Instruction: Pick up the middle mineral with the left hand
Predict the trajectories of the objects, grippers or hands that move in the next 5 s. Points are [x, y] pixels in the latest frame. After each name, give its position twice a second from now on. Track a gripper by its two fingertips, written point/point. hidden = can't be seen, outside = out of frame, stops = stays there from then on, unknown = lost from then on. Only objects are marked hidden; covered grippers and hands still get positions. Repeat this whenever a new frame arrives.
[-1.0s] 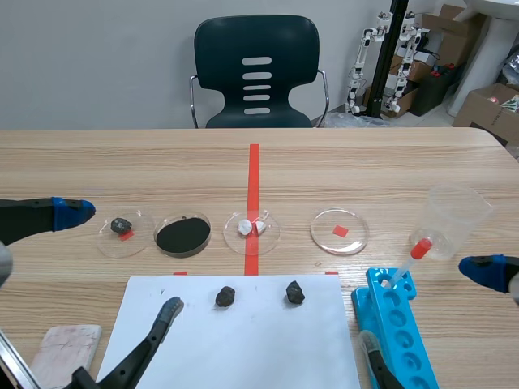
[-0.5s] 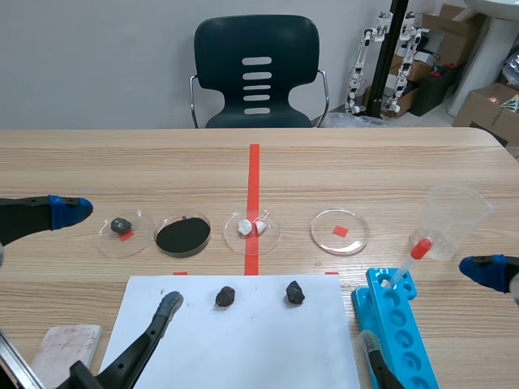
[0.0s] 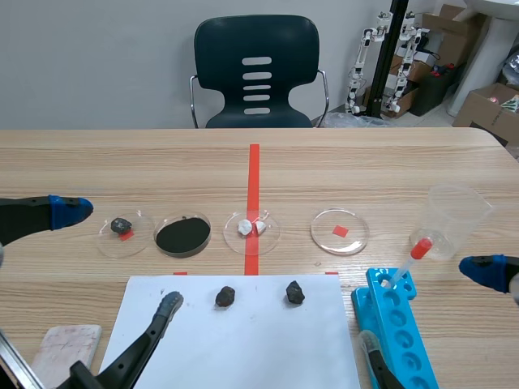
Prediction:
robot's left gripper: [83, 212]/[165, 288] [83, 212]/[165, 288] [88, 213]/[171, 287] [92, 248]/[163, 292] [106, 261]/[176, 281] [150, 280]/[222, 292] [181, 269]/[252, 273] [183, 289]/[251, 292] [190, 295]/[256, 300] [191, 289]/[257, 294] [204, 291]/[255, 296]

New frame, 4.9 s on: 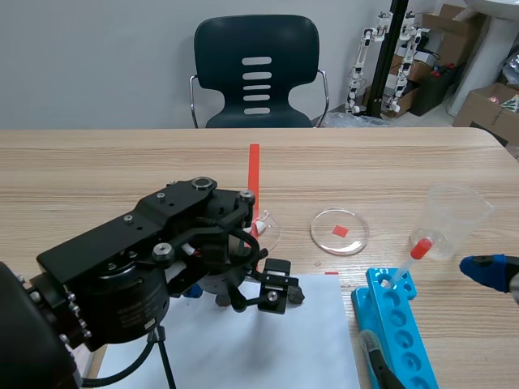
dark brown mineral rock: [225, 297] hidden hidden hidden [231, 196] [211, 196] [186, 226] [185, 254] [186, 264] stops
robot's left gripper: [204, 291]/[256, 295] [218, 293]/[241, 295] [224, 293]/[234, 294] [227, 242]/[237, 243] [211, 200]/[221, 203] [210, 203]/[219, 209] [172, 216]/[182, 225] [176, 251]/[185, 263] [176, 255]/[185, 267] stops

